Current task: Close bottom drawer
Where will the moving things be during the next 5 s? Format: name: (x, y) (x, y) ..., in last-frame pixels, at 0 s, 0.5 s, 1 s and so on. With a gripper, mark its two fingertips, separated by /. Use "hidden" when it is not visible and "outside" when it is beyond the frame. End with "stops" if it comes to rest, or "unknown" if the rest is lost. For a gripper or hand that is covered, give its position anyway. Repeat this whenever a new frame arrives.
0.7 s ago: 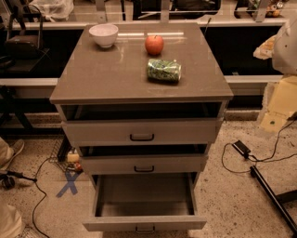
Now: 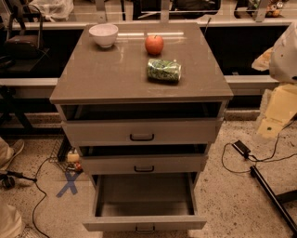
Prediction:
robot gripper with yellow fingers: (256, 131)/(263, 141) (232, 159)/(238, 168) (209, 186)/(214, 194) (193, 205)/(198, 212) (191, 205)/(195, 212) (175, 211)/(179, 217) (165, 218)/(168, 223) (161, 224)/(164, 229) (164, 227)/(167, 232) (171, 231)/(173, 236) (179, 233)/(181, 236)

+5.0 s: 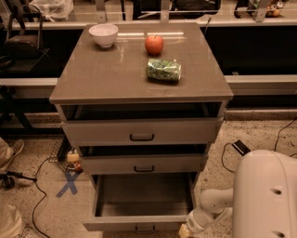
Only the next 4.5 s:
gray drawer with black handle: (145, 203) (145, 202) (145, 199) (144, 194) (144, 190) (144, 183) (144, 179) (144, 175) stops
robot gripper with yellow fingers: (179, 233)/(181, 236) (178, 231)/(180, 236) (178, 226)/(180, 231) (178, 218)/(180, 223) (178, 211)/(180, 216) (176, 202)/(178, 208) (174, 192)/(176, 197) (174, 187)/(175, 192) (175, 186)/(177, 191) (176, 185)/(178, 190)

